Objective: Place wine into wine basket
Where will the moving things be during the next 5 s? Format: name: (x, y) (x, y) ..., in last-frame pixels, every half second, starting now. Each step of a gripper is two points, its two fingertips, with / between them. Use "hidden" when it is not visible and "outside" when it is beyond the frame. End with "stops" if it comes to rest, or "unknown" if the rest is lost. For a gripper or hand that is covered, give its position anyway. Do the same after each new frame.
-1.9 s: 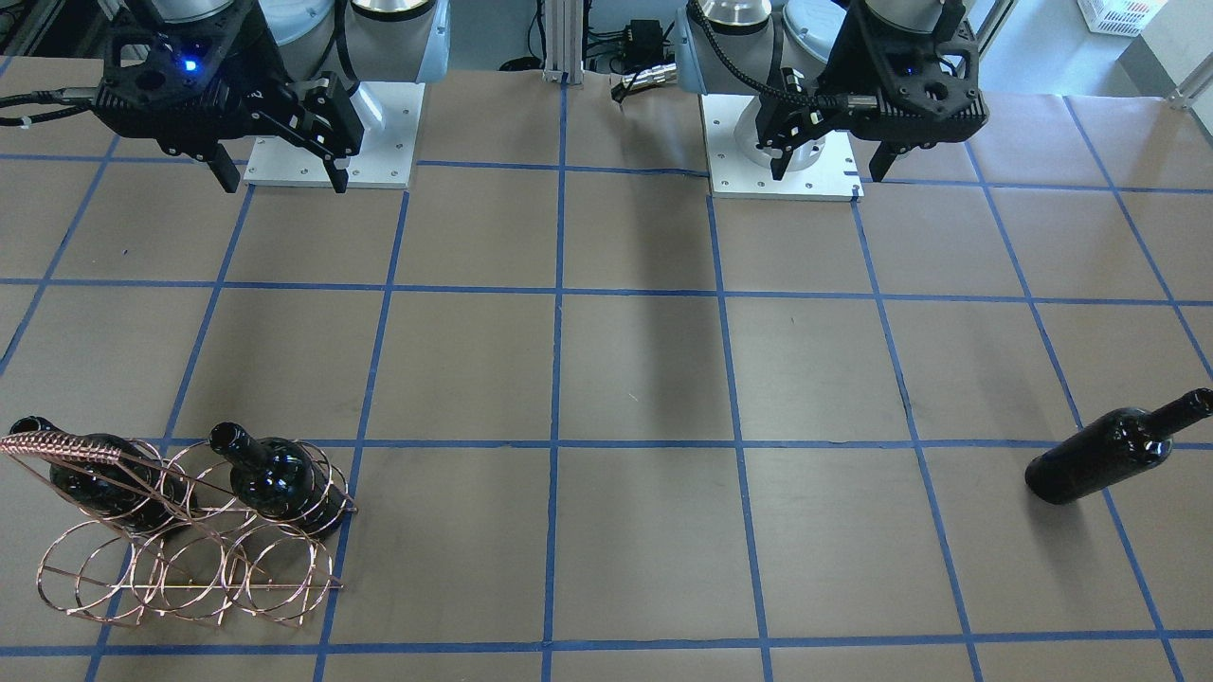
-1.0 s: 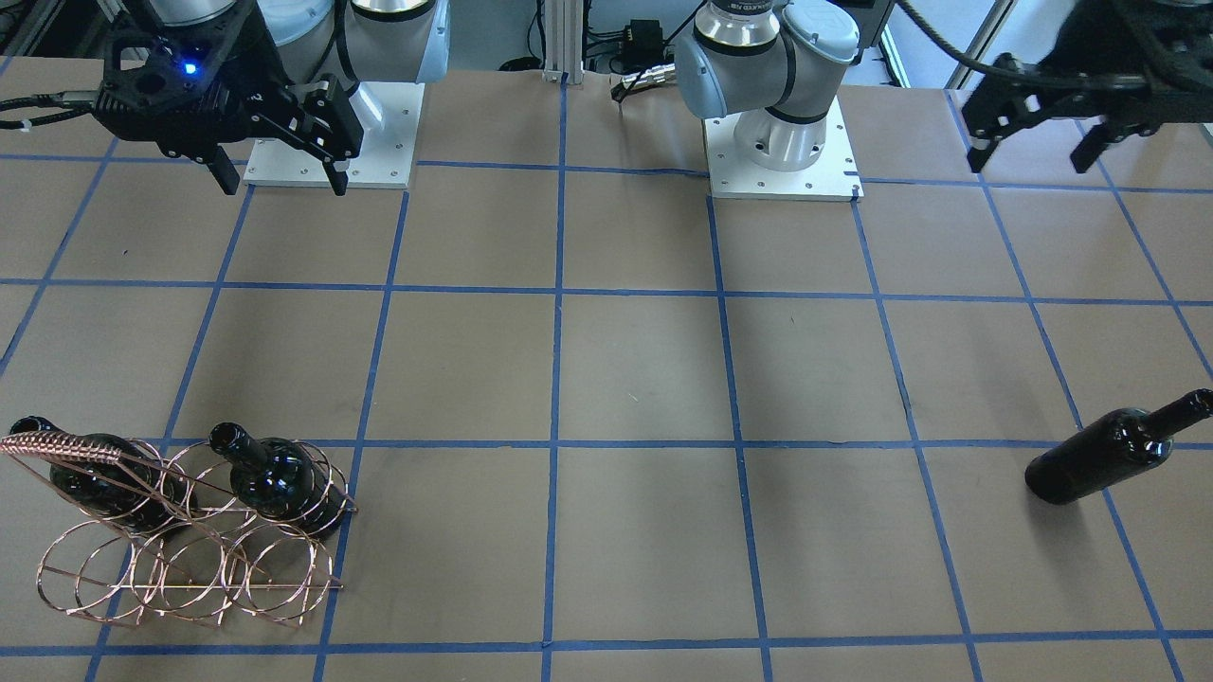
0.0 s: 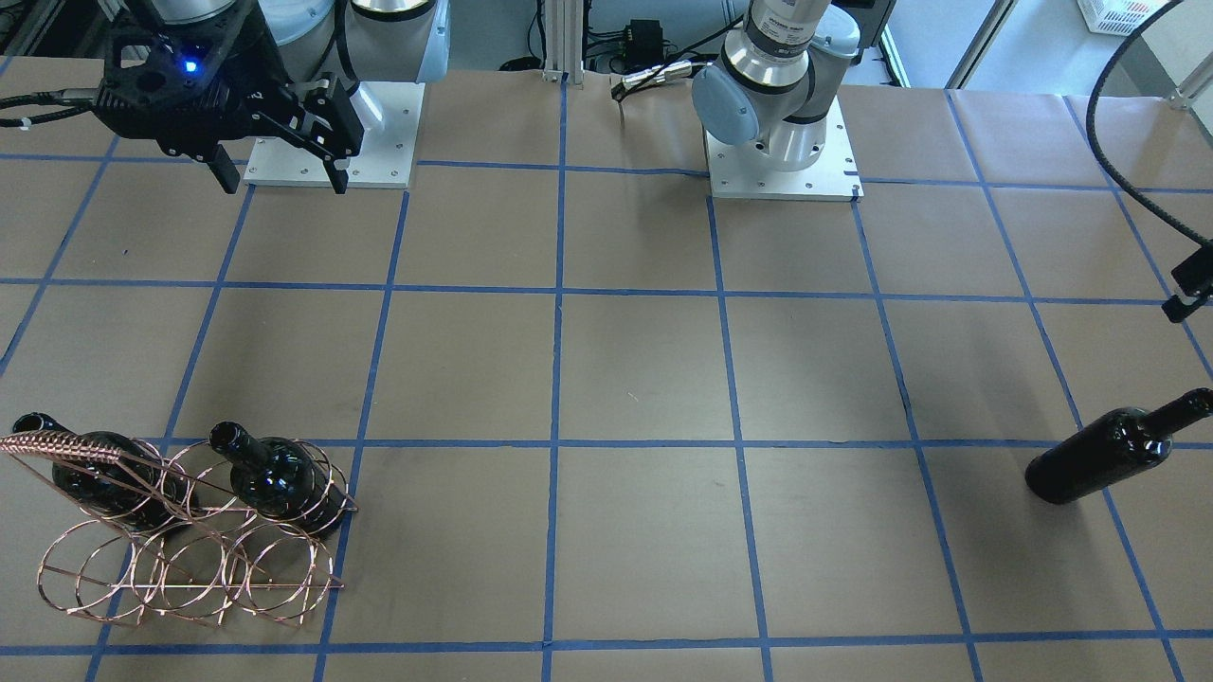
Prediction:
dark wine bottle: (1111, 451) (1111, 451) (1111, 451) (1111, 451) (1111, 451) (1111, 451) (1110, 450) (1098, 445) (1037, 418) (975, 390) (855, 370)
robot's left gripper: outside/(1171, 313) outside/(1173, 373) outside/(1148, 409) (1210, 421)/(1137, 420) (1205, 417)/(1136, 417) (1189, 423)/(1142, 423) (1178, 425)/(1148, 424) (1174, 422)/(1147, 421) (1169, 404)/(1141, 402) (1061, 361)/(1032, 359) (889, 326)/(861, 323)

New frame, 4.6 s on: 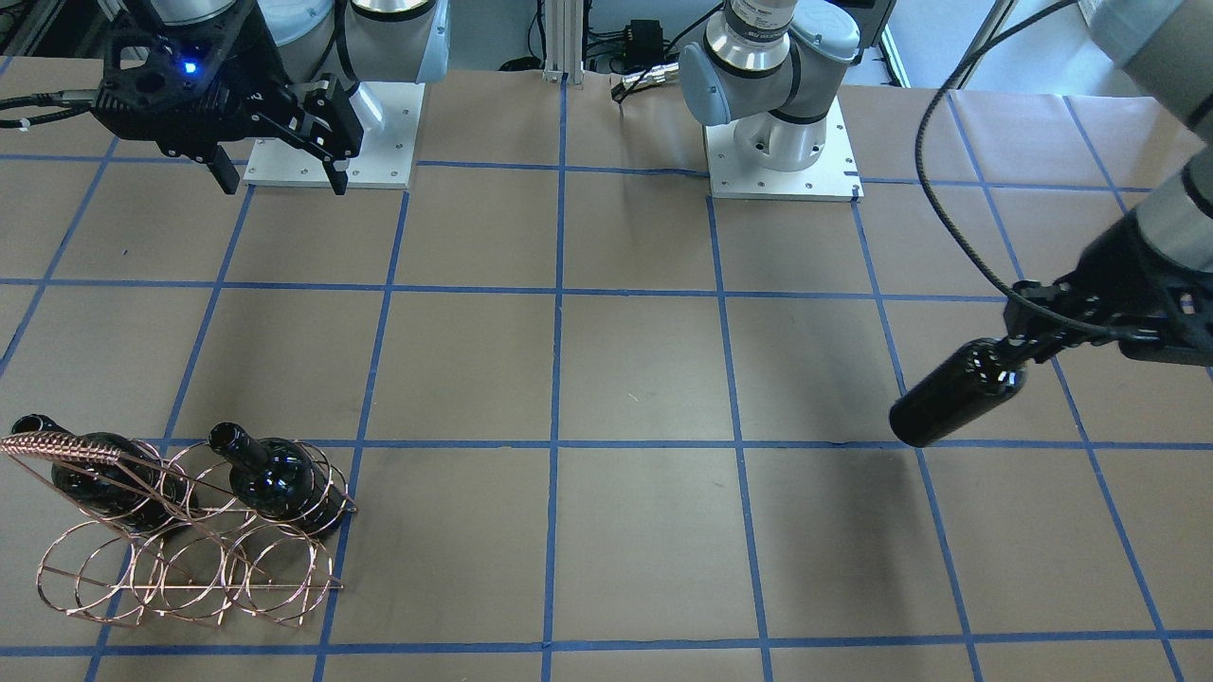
dark wine bottle: (967, 386) (837, 368) (707, 349) (694, 338) (680, 327) (674, 317) (671, 307) (669, 301) stops
robot's left gripper: (1036, 356)/(1008, 353) (870, 322)/(842, 319) (746, 312)/(717, 309) (708, 305)/(680, 302) (705, 297)/(678, 295) (703, 285)/(677, 284) (699, 276)/(673, 275) stops

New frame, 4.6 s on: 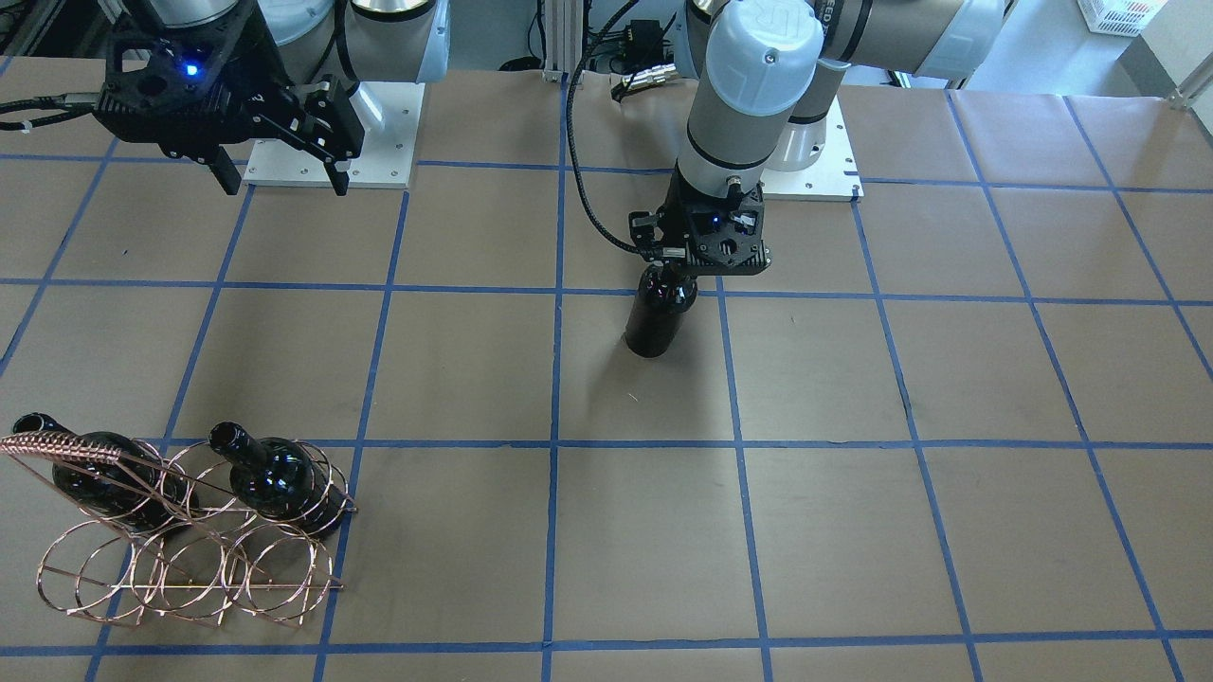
robot's left gripper: (690, 271)/(665, 272) (692, 271)/(666, 271) (693, 267)/(668, 267) (694, 266)/(667, 267) (710, 264)/(654, 265) (728, 258)/(653, 259) (864, 250)/(776, 254) (1005, 206)/(906, 209) (1001, 203)/(910, 210) (982, 211)/(893, 219) (983, 210)/(895, 218)
robot's right gripper: (340, 190)/(239, 188) (341, 190)/(239, 189) (339, 191)/(238, 190) (340, 191)/(239, 190) (342, 191)/(241, 190) (343, 193)/(242, 192) (365, 200)/(268, 193) (491, 223)/(397, 218) (599, 220)/(509, 223) (678, 224)/(595, 228) (705, 227)/(628, 230)

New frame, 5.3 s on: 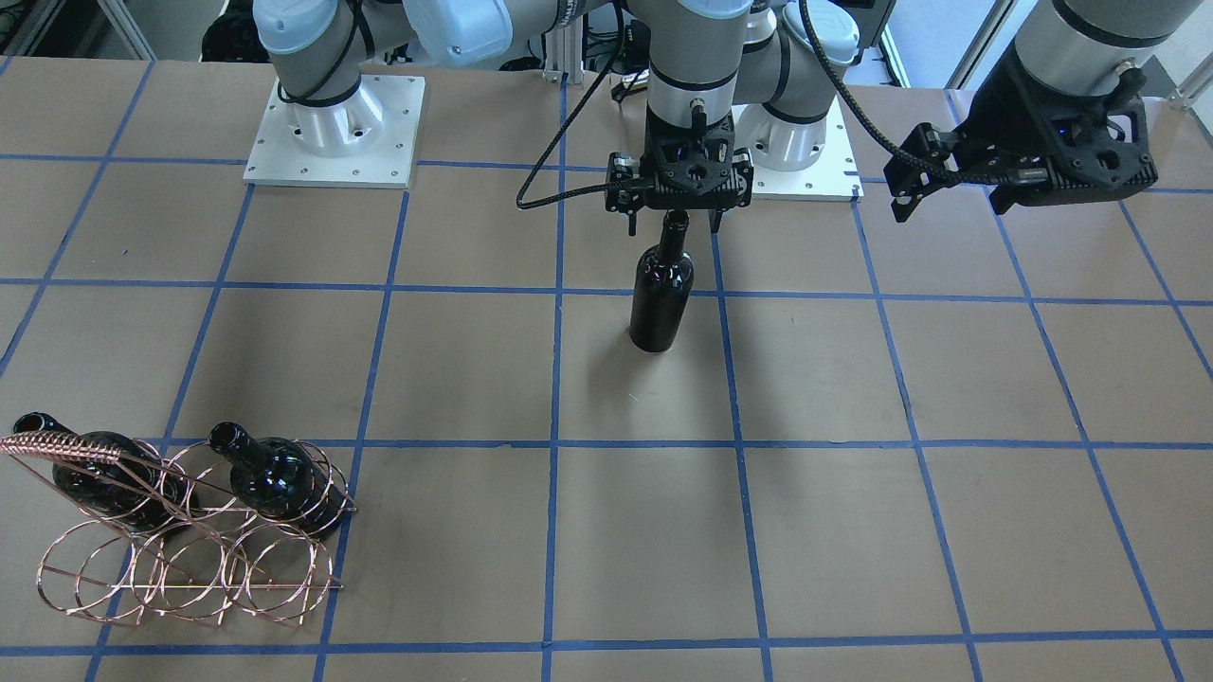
dark wine bottle: (661, 292) (661, 292) (662, 291) (663, 291) (636, 284) (530, 266) (368, 274) (233, 290) (157, 330) (136, 403) (140, 422)
robot's left gripper: (990, 207)/(901, 214) (993, 206)/(903, 214) (994, 206)/(904, 213) (995, 206)/(905, 213) (995, 206)/(905, 213) (995, 206)/(905, 214) (995, 205)/(905, 213) (995, 205)/(905, 213) (982, 207)/(893, 215) (907, 213)/(817, 219) (859, 202)/(766, 204)
robot's right gripper: (708, 230)/(633, 231) (705, 240)/(631, 237) (695, 247)/(640, 243) (681, 248)/(655, 246) (669, 236)/(641, 234) (553, 201)/(521, 198) (369, 190)/(333, 185) (187, 211)/(149, 206) (113, 250)/(72, 248) (85, 339)/(42, 338) (95, 380)/(52, 383)

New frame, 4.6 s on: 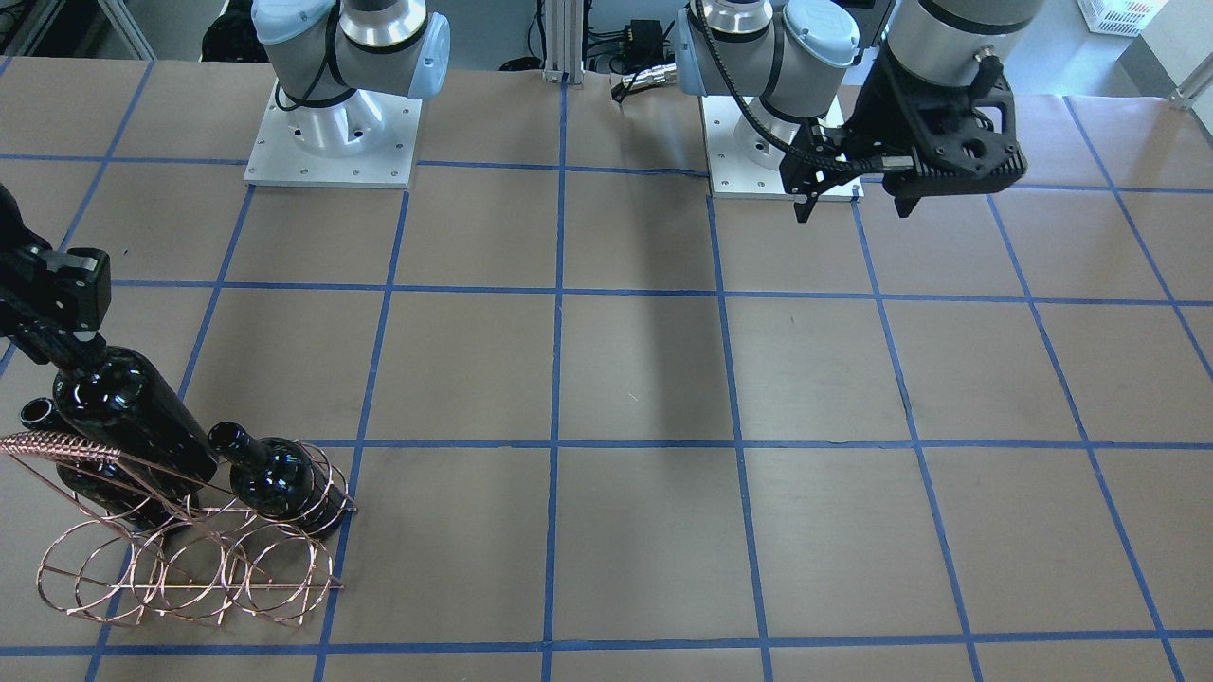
dark wine bottle: (133, 413) (141, 424) (149, 435) (160, 445) (173, 452) (182, 457) (190, 462) stops
robot's left gripper: (896, 210)/(804, 215) (858, 202)/(765, 204) (861, 217)/(767, 216) (869, 228)/(771, 222) (874, 236)/(775, 227) (860, 253)/(763, 244) (856, 247)/(761, 239) (856, 245)/(761, 236) (859, 241)/(764, 233) stops
robot's right gripper: (86, 348)/(43, 349) (97, 382)/(54, 384) (108, 384)/(66, 387) (114, 397)/(73, 400) (133, 410)/(94, 414) (151, 416)/(111, 421) (163, 418)/(109, 426) (146, 395)/(70, 404) (184, 262)/(80, 268) (293, 166)/(177, 168) (348, 161)/(237, 161)

